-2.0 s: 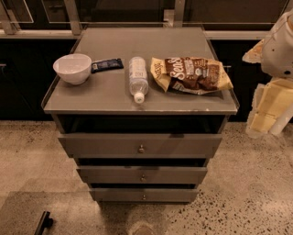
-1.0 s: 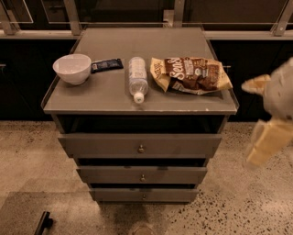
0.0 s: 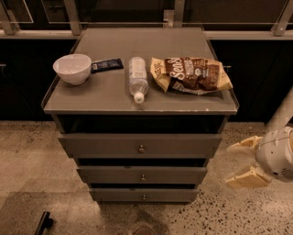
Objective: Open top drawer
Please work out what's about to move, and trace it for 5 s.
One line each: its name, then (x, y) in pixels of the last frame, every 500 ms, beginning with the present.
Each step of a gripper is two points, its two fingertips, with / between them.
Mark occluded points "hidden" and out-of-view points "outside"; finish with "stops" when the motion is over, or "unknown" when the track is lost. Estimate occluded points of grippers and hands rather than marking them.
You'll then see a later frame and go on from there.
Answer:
robot gripper: (227, 149)/(225, 182) (220, 151)/(218, 173) (212, 154)/(211, 165) (205, 148)/(204, 152) (201, 141)/(200, 146) (197, 141)/(195, 145) (190, 139)/(188, 143) (183, 131)/(182, 135) (184, 129)/(183, 133) (186, 126)/(184, 130) (187, 123)/(186, 127)

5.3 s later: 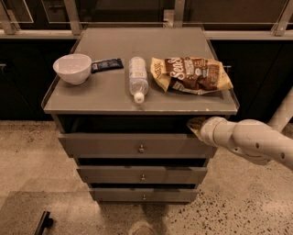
gray wooden drawer with knob: (141, 137) (141, 137) (140, 138) (140, 138) (141, 139) (140, 140) (140, 140) (140, 141) (140, 144) stops
robot gripper: (188, 121)/(187, 125) (188, 121)/(187, 125) (187, 121)/(186, 125) (189, 122)/(188, 126) (190, 123)/(189, 126) (189, 126)/(188, 129) (186, 128)/(185, 132) (183, 129)/(182, 133) (182, 133)/(181, 137) (180, 134)/(179, 139) (179, 134)/(178, 138)

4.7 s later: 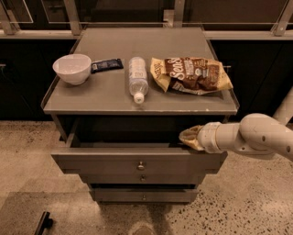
gray wooden drawer with knob: (140, 145) (140, 146) (140, 147) (140, 150) (139, 154) (139, 155) (139, 158) (139, 160) (139, 163) stops
robot gripper: (180, 134)/(179, 138) (179, 134)/(178, 138) (179, 135)/(178, 140) (177, 139)/(176, 143) (175, 142)/(174, 146) (172, 148)/(171, 152) (170, 154)/(169, 158) (169, 159)/(167, 163) (168, 165)/(166, 169) (170, 172)/(167, 176) (175, 181)/(171, 185)

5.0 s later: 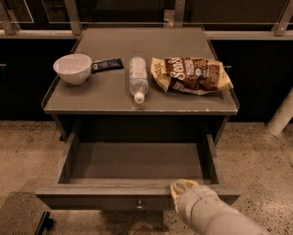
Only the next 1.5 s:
robot gripper: (175, 181)/(171, 185) (179, 185)/(175, 188) (196, 179)/(163, 198) (212, 173)/(151, 208)

